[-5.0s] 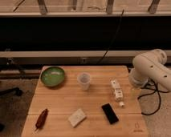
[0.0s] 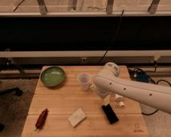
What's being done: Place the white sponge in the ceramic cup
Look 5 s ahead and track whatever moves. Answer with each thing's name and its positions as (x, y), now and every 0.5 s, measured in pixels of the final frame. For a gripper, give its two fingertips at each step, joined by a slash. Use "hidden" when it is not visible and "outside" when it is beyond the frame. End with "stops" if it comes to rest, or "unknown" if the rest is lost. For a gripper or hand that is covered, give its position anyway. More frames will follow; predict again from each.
robot's right gripper: (105, 104)/(91, 89) (102, 105)/(87, 91) (99, 106)/(82, 94) (96, 108)/(78, 98) (94, 109)/(75, 102) (92, 112)/(74, 105) (90, 113)/(72, 107) (89, 115)/(71, 109) (88, 115)/(70, 110) stops

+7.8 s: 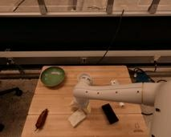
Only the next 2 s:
white sponge: (77, 118) (77, 118) (76, 117) (76, 116) (75, 114)
robot's right gripper: (87, 113)/(71, 108) (84, 112)/(74, 109) (80, 109)/(78, 109) (85, 109)/(74, 106) (87, 109)/(71, 104)

